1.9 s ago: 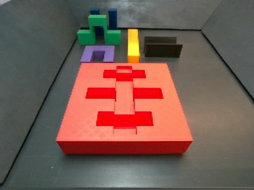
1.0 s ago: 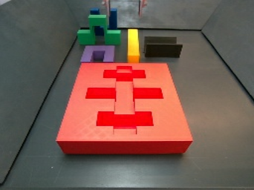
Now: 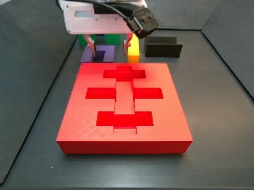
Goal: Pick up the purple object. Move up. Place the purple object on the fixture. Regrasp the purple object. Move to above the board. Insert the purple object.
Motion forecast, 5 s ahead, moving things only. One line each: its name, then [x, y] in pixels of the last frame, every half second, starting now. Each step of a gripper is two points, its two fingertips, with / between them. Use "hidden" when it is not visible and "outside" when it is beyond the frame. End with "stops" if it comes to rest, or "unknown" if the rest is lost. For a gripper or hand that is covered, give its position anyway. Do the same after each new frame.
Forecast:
purple U-shaped block: [98, 56] [98, 56] [98, 56] [98, 56] [98, 56] [98, 56] [98, 55] [98, 55] [96, 46] [103, 36] [117, 23]
gripper: [124, 54]/[96, 55] [123, 55]/[96, 55] [123, 62]/[96, 62] [122, 62]/[96, 62] [121, 64]/[96, 64] [114, 64]/[103, 64] [115, 62]/[103, 63] [114, 62]/[102, 62] [113, 50]/[101, 50] [117, 45]/[105, 45] [138, 29]/[123, 29]

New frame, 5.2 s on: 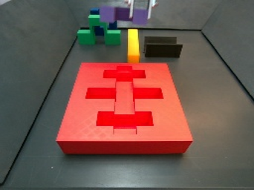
purple U-shaped block: [123, 15] [136, 12] [146, 12] [152, 14] [155, 20] [158, 26] [163, 32] [166, 36] [168, 40] stops
gripper: [147, 19]/[131, 17] [160, 14]/[144, 14] [168, 9]/[153, 10] [172, 9]/[158, 10] [176, 18]/[163, 18] [178, 23]/[166, 24] [181, 30]/[169, 30] [185, 35]/[173, 35] [191, 38]/[169, 38] [196, 31]/[169, 32] [206, 12]/[176, 13]

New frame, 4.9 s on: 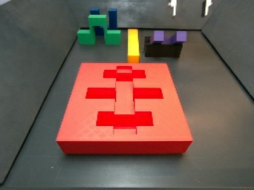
gripper: [204, 15]/[175, 16] outside outside [207, 5]/[180, 6] [207, 20]/[179, 19] [202, 31]/[175, 28] [196, 35]/[170, 34] [193, 38]/[168, 37] [191, 39]/[167, 38] [191, 39]/[166, 38] [190, 37]/[165, 35]

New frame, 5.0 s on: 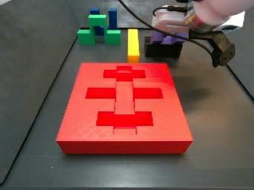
gripper: [190, 37]/[165, 35] [191, 39]/[166, 38] [193, 38]/[169, 37] [186, 38]/[175, 37] [185, 38]/[174, 38] [185, 38]/[174, 37] [185, 36]/[174, 36] outside outside outside outside

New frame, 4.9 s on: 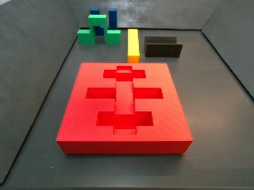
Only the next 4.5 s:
purple U-shaped block: hidden hidden hidden [141, 67] [138, 74] [132, 85] [126, 97] [122, 100] [123, 104] [123, 111]
gripper: outside outside outside [173, 31]/[145, 31] [180, 55]/[152, 55] [171, 81]/[147, 80] [162, 89]/[138, 89] [156, 88]/[133, 89] [155, 94]/[133, 95] [153, 105]/[132, 105]

